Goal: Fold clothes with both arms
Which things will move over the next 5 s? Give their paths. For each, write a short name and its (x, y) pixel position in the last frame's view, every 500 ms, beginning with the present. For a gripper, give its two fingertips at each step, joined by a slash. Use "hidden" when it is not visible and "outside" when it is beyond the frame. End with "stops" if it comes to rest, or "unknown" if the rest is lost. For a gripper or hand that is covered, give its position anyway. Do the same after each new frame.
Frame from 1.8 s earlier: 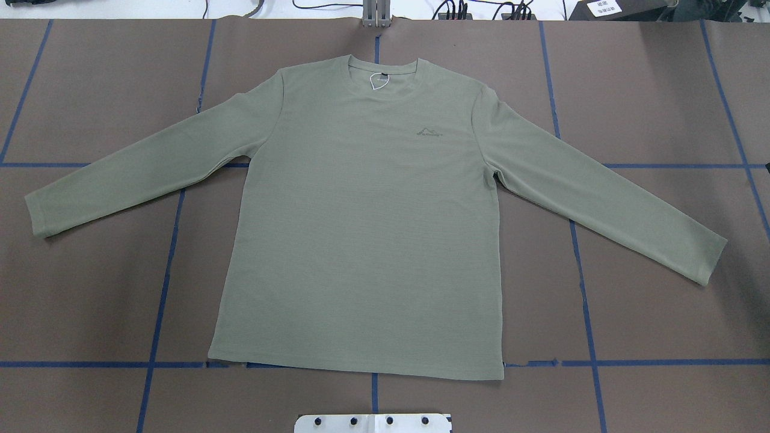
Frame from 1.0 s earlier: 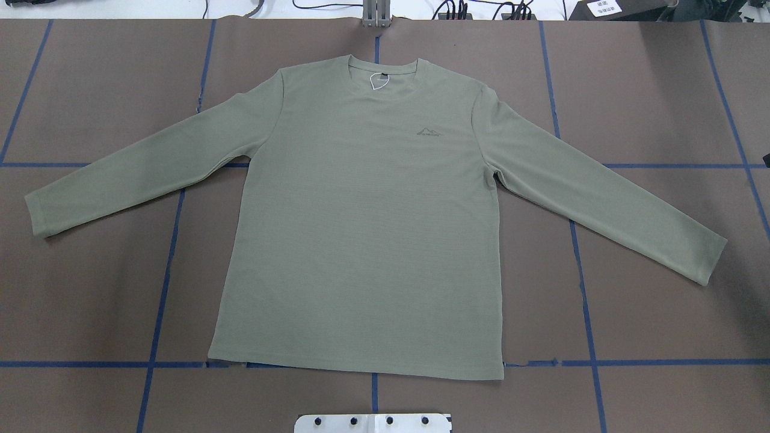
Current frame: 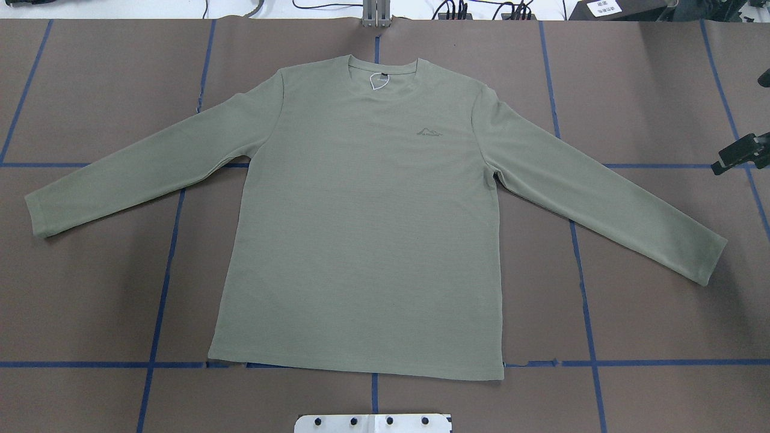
green long-sleeve shirt: (372, 214) (372, 214) (372, 214) (372, 214) (372, 214) (372, 214) (368, 213) (362, 212) (356, 212) (349, 212) (343, 213)
robot's left gripper: outside outside/(10, 105) outside/(19, 104) outside/(18, 105) outside/(17, 107) outside/(13, 112) stops
robot's right gripper: (707, 176)/(745, 171) (713, 199)/(750, 200) (710, 228)/(745, 233) (709, 235)/(730, 239) (716, 237)/(717, 237) (709, 234)/(710, 234) (681, 208)/(681, 208) (607, 158)/(607, 158) (498, 120)/(498, 120) (400, 67)/(400, 67) (315, 88)/(315, 88)

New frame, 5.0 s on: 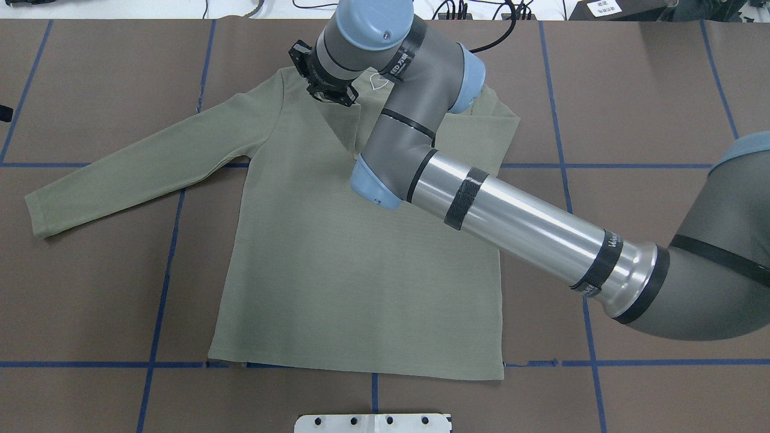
robot's left gripper: outside/(12, 116) outside/(11, 117) outside/(10, 120) outside/(10, 122) outside/(13, 124) outside/(26, 126) (5, 145)/(41, 141) (18, 169)/(53, 167) (19, 183)/(52, 181) (21, 191)/(53, 189) (21, 195)/(50, 193)
robot's right gripper: (312, 88)/(312, 89) (265, 102)/(265, 102) (248, 107)/(249, 107) (252, 102)/(254, 104) (222, 80)/(254, 106) (301, 55)/(337, 90) (377, 56)/(410, 90) (420, 68)/(451, 100) (492, 70)/(524, 101) (499, 69)/(531, 100) (498, 68)/(530, 99)

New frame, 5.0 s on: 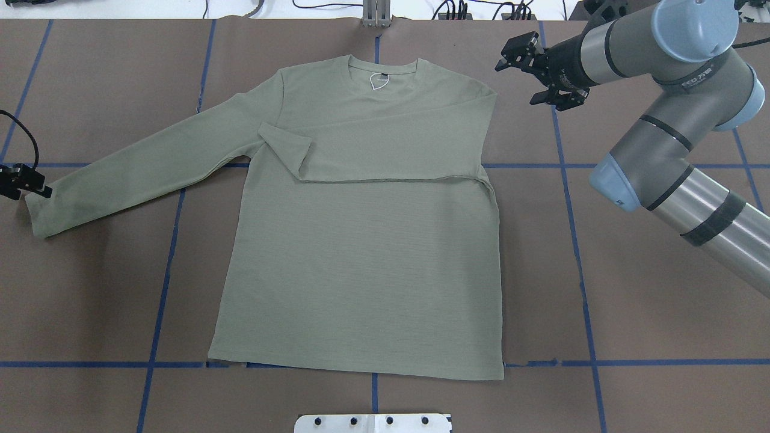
green long-sleeve shirt: (339, 214) (339, 214) (339, 214) (344, 214) (354, 216) (362, 219) (367, 222) stops
robot's left gripper: (21, 195)/(50, 193) (24, 198)/(47, 196) (36, 199)/(38, 199) (72, 185)/(73, 185) (157, 127)/(158, 126) (273, 101)/(274, 100) (399, 89)/(400, 88) (448, 117)/(450, 116) (475, 140)/(476, 139) (476, 146)/(477, 145) (470, 148)/(493, 135)
robot's right gripper: (498, 68)/(530, 99) (497, 67)/(529, 98) (497, 66)/(529, 97) (508, 64)/(540, 96) (540, 70)/(572, 100) (568, 78)/(600, 107) (578, 88)/(610, 115) (582, 93)/(615, 119) (587, 96)/(621, 121) stops

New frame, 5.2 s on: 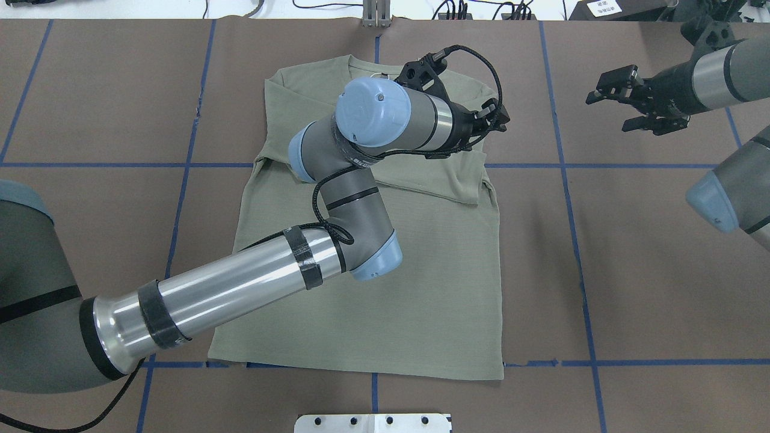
robot's left gripper: (468, 145)/(499, 128) (409, 145)/(438, 127) (328, 149)/(354, 131) (294, 161)/(319, 141) (286, 170)/(312, 150) (286, 172)/(312, 152) (285, 172)/(311, 152) (285, 172)/(311, 153) (285, 173)/(311, 153) (282, 173)/(309, 154) (270, 209)/(302, 190)
robot's right gripper: (587, 101)/(620, 126) (549, 157)/(582, 182) (509, 234)/(543, 260) (510, 287)/(543, 316) (492, 323)/(526, 353) (475, 331)/(508, 362) (476, 347)/(508, 377) (477, 356)/(508, 384) (481, 362)/(502, 380) (491, 373)/(492, 374) (489, 375)/(491, 377)

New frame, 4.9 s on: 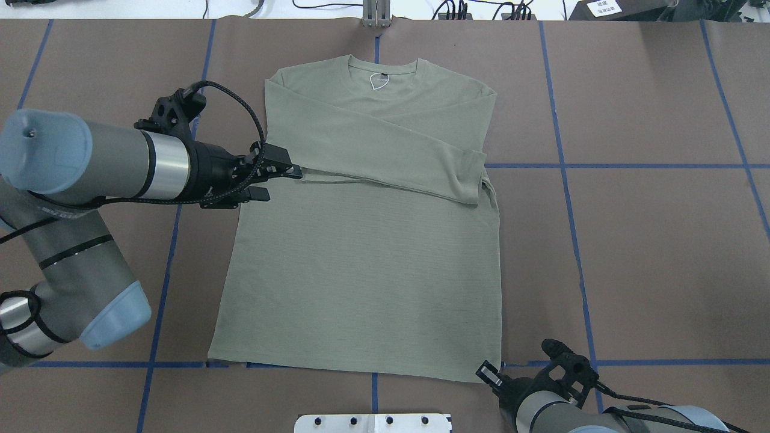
green long-sleeve shirt: (371, 226) (371, 226) (371, 227) (372, 227) (372, 227) (372, 227) (372, 227) (372, 227) (372, 227) (377, 232) (379, 250)
robot's left gripper: (270, 193)/(300, 173) (251, 276)/(286, 259) (231, 298)/(267, 281) (205, 334)/(242, 319) (201, 352)/(235, 338) (204, 352)/(229, 342) (207, 351)/(225, 345) (209, 352)/(222, 347) (219, 351)/(220, 350) (232, 371)/(233, 371) (243, 409)/(244, 408)
robot's right gripper: (489, 375)/(491, 376) (490, 376)/(492, 377) (499, 375)/(501, 376) (500, 376)/(501, 377) (499, 376)/(501, 377) (498, 376)/(500, 377) (498, 376)/(499, 377) (498, 376)/(499, 377) (498, 375)/(499, 377) (503, 376)/(505, 377) (517, 391)/(519, 392)

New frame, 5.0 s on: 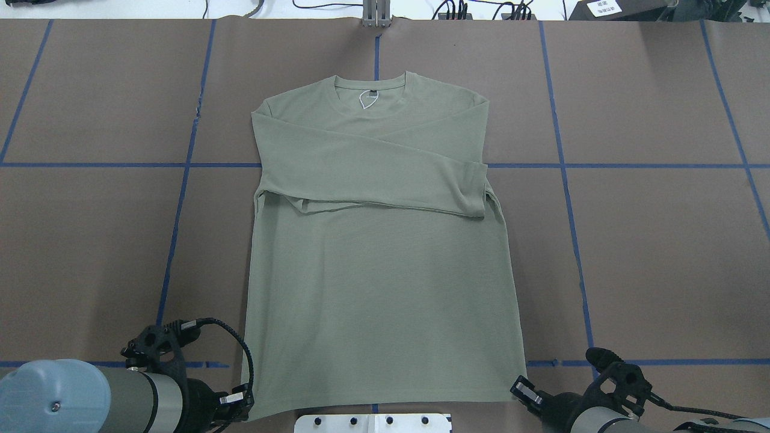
green long-sleeve shirt: (379, 251) (378, 245) (376, 218) (375, 193) (374, 181) (372, 168) (372, 161) stops
robot's left gripper: (243, 409)/(244, 409) (239, 386)/(240, 386) (239, 288)/(240, 287) (250, 208)/(251, 207) (252, 148)/(252, 148) (230, 114)/(231, 113) (236, 98)/(237, 98) (243, 97)/(243, 97) stops
robot's right gripper: (518, 391)/(520, 392) (531, 352)/(533, 353) (515, 285)/(517, 286) (492, 210)/(493, 211) (495, 149)/(497, 150) (494, 117)/(495, 118) (491, 113)/(492, 114) (489, 112)/(490, 113) (488, 102)/(489, 103) stops

